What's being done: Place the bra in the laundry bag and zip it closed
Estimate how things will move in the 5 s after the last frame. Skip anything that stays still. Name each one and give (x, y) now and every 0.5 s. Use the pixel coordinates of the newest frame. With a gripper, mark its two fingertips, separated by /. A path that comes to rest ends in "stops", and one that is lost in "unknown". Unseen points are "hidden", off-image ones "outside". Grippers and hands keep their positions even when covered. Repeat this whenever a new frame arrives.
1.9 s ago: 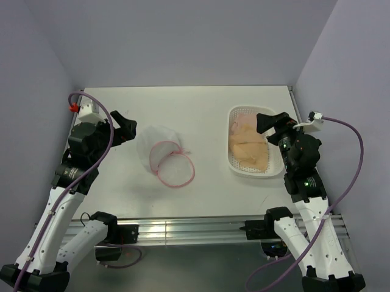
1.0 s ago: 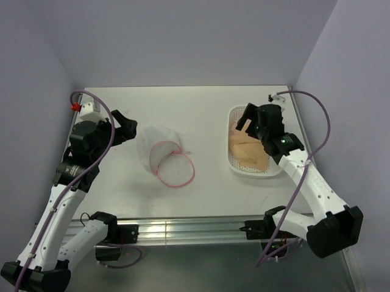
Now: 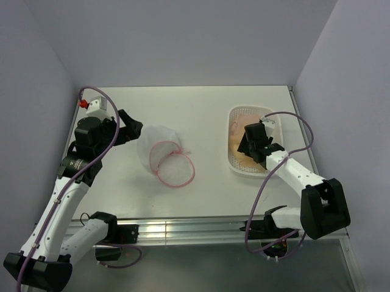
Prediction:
beige bra: (249, 148) (249, 148) (249, 148) (249, 148) (249, 148) (259, 131) (238, 121) (187, 155) (187, 157) stops
white mesh laundry bag with pink zipper: (165, 156) (165, 156) (165, 156) (165, 156) (164, 154) (152, 153) (135, 151) stops
white perforated basket: (255, 141) (255, 141) (255, 141) (255, 141) (255, 141) (255, 141) (255, 141) (255, 141) (255, 141) (256, 141) (264, 140)
robot's left gripper: (121, 129)/(141, 123) (131, 131)/(152, 128) (137, 143)/(160, 145) (139, 145)/(160, 149) (136, 148)/(147, 149) (130, 144)/(132, 144) (114, 139)/(116, 138) (106, 144)/(125, 139) (106, 141)/(129, 134) (154, 149)/(177, 152) (170, 155)/(189, 161)
robot's right gripper: (243, 148)/(256, 152) (243, 150)/(251, 153) (247, 151)/(247, 151) (251, 141)/(251, 141) (255, 131)/(255, 131) (261, 109)/(261, 109) (227, 90)/(227, 90) (192, 129)/(192, 129) (180, 136)/(198, 137) (208, 145)/(225, 150) (217, 150)/(231, 156)

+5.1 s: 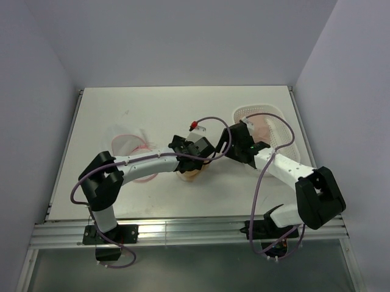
beige bra: (190, 158) (190, 158) (189, 156) (189, 157) (190, 160) (187, 158) (187, 159) (187, 159) (187, 159) (186, 157) (180, 149)
robot's left gripper: (174, 154)/(193, 160) (185, 163)/(201, 171) (188, 160)/(197, 164) (192, 161)/(192, 161) (183, 145)/(183, 145) (169, 147)/(169, 147) (172, 150)/(172, 150) (173, 151)/(173, 151) (173, 150)/(173, 150) (167, 152)/(167, 152) (166, 137)/(166, 137)
robot's right gripper: (217, 149)/(231, 155) (219, 147)/(233, 153) (222, 147)/(235, 154) (222, 148)/(234, 154) (217, 150)/(231, 156) (203, 153)/(217, 157) (189, 146)/(200, 147) (185, 150)/(194, 149) (188, 143)/(190, 143) (198, 137)/(199, 137) (196, 136)/(196, 136)

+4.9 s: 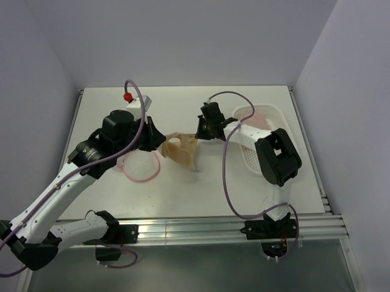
beige bra: (180, 149) (179, 145) (173, 145) (168, 141) (169, 134) (170, 134) (174, 139) (176, 142) (166, 167) (162, 173) (161, 174)
robot's left gripper: (165, 137)/(165, 137) (175, 132)/(175, 132) (174, 123)/(174, 123) (162, 116)/(162, 116) (151, 111)/(151, 111) (156, 111)/(156, 111) (168, 118)/(168, 118) (165, 125)/(165, 125) (148, 155)/(148, 155) (147, 175)/(147, 175) (144, 182)/(144, 182)
robot's right gripper: (197, 137)/(197, 137) (186, 134)/(187, 134) (174, 140)/(177, 141) (173, 140)/(180, 143) (187, 133)/(197, 140) (194, 135)/(203, 145) (197, 138)/(208, 148) (204, 136)/(216, 147) (196, 151)/(210, 159) (180, 157)/(195, 161) (172, 164)/(183, 165)

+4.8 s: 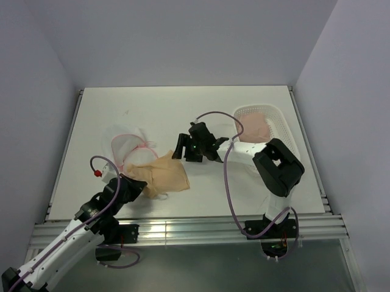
beige bra: (159, 175) (164, 173) (172, 172) (176, 173) (176, 173) (175, 173) (177, 173) (179, 173) (180, 172) (176, 169) (175, 168)
robot's left gripper: (145, 182)/(145, 182) (148, 177)/(148, 177) (173, 172)/(173, 172) (176, 171)/(187, 167) (163, 168)/(165, 167) (157, 184)/(157, 184) (159, 178)/(159, 178) (164, 175)/(164, 175) (166, 174)/(166, 174) stops
robot's right gripper: (173, 158)/(186, 160) (178, 165)/(181, 166) (183, 165)/(185, 165) (187, 158)/(199, 159) (183, 161)/(197, 162) (177, 161)/(191, 161) (175, 166)/(187, 166) (175, 170)/(185, 172) (174, 166)/(184, 168) (172, 164)/(182, 168) (164, 159)/(176, 163)

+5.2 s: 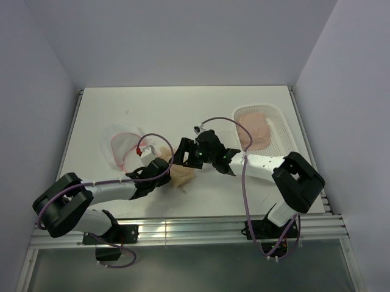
beige bra: (177, 170) (179, 169) (179, 169) (180, 169) (180, 168) (180, 166) (178, 164) (175, 155) (177, 153) (181, 153) (183, 155)
robot's left gripper: (169, 174)/(169, 174) (167, 175)/(167, 175) (163, 174)/(163, 174) (164, 173)/(164, 173) (166, 171)/(166, 171) (165, 169)/(166, 169) (135, 150)/(146, 145) (110, 146)/(124, 140) (98, 138)/(116, 133) (108, 140)/(120, 138) (107, 143)/(114, 141)
robot's right gripper: (169, 162)/(182, 164) (179, 161)/(194, 163) (187, 159)/(201, 163) (181, 161)/(194, 164) (179, 162)/(186, 164) (183, 162)/(183, 162) (184, 160)/(184, 160) (182, 148)/(183, 148) (185, 150)/(185, 150) (189, 149)/(190, 149) (191, 151)/(191, 151)

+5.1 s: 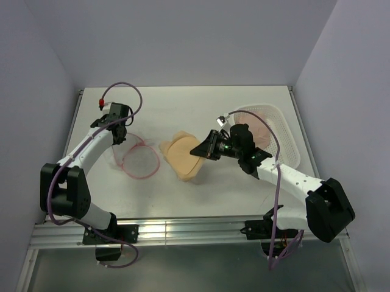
beige bra: (183, 156) (182, 161) (178, 165) (171, 172) (162, 179) (152, 186) (149, 184) (158, 175) (168, 162) (177, 151) (183, 155)
white mesh laundry bag with pink zipper: (130, 151) (139, 152) (154, 157) (163, 167) (157, 171) (149, 173) (148, 170) (159, 160) (168, 150) (177, 148) (185, 155)
robot's left gripper: (109, 142)/(112, 142) (128, 141)/(128, 141) (149, 147)/(149, 147) (163, 158)/(164, 158) (164, 163)/(164, 163) (160, 160)/(160, 160) (163, 161)/(163, 161) (160, 168)/(160, 168) (157, 167)/(157, 167) (154, 154)/(154, 154) (176, 165)/(176, 165)
robot's right gripper: (191, 152)/(191, 152) (189, 158)/(190, 158) (183, 159)/(184, 159) (174, 165)/(175, 165) (167, 171)/(167, 171) (157, 179)/(158, 179) (153, 177)/(153, 177) (161, 164)/(162, 165) (172, 149)/(173, 150) (183, 146)/(183, 146) (188, 152)/(188, 152)

